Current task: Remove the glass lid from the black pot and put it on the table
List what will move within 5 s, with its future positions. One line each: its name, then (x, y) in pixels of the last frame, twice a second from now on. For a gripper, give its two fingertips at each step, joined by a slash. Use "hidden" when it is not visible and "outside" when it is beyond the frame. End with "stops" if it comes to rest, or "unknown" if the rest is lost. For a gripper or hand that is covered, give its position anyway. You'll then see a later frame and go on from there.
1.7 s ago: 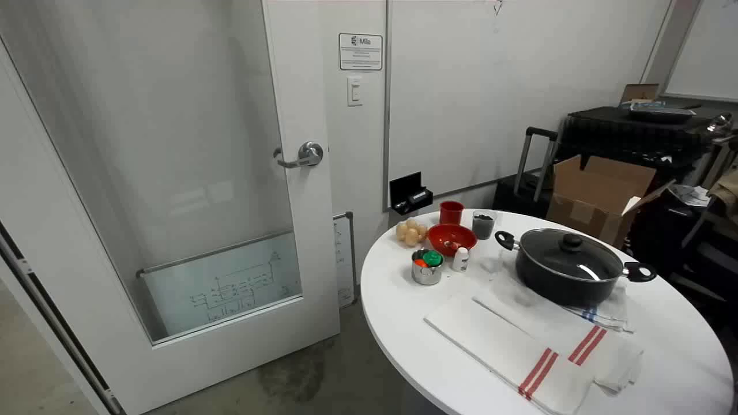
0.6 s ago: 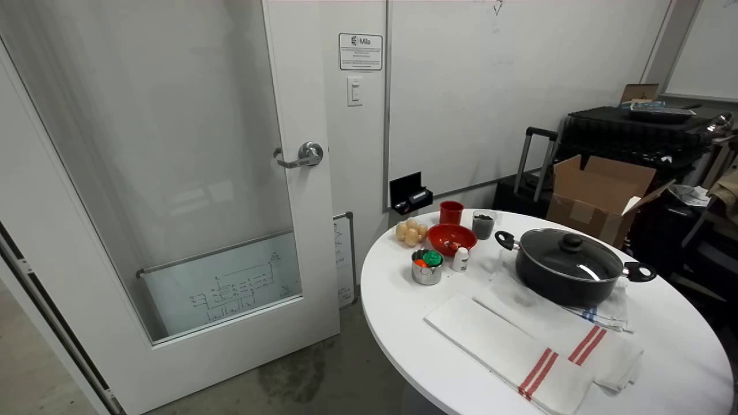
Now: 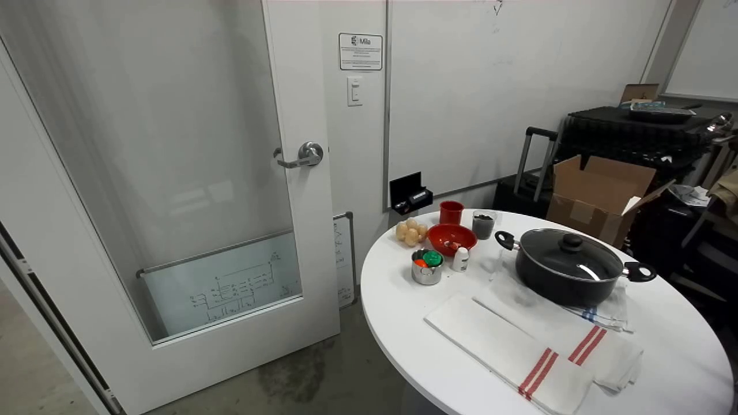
gripper: outside outside outside/(733, 70) (689, 111)/(668, 116) (645, 157)/(627, 165) (616, 187)/(598, 196) (600, 206)/(583, 216) (594, 223)/(578, 233) (588, 229)/(574, 240) (580, 232)/(568, 242) (578, 234)/(567, 244)

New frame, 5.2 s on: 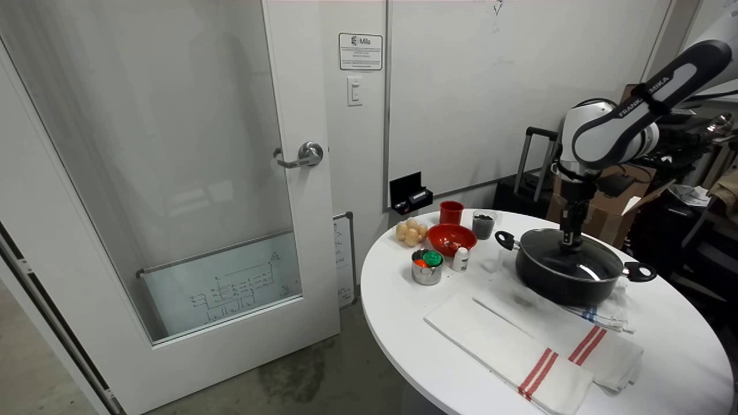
glass lid with black knob: (571, 254) (571, 253) (568, 239) (556, 223) (538, 237) (528, 258) (528, 264) (529, 288) (525, 305) (518, 313) (511, 322)
gripper: (577, 237)/(568, 244) (574, 238)/(568, 244) (572, 225)/(566, 230) (559, 206)/(554, 211) (538, 216)/(536, 223) (524, 235)/(526, 243) (524, 239)/(526, 248) (526, 269)/(529, 278) (520, 284)/(523, 294) (511, 295)/(515, 308) (506, 301)/(510, 314)

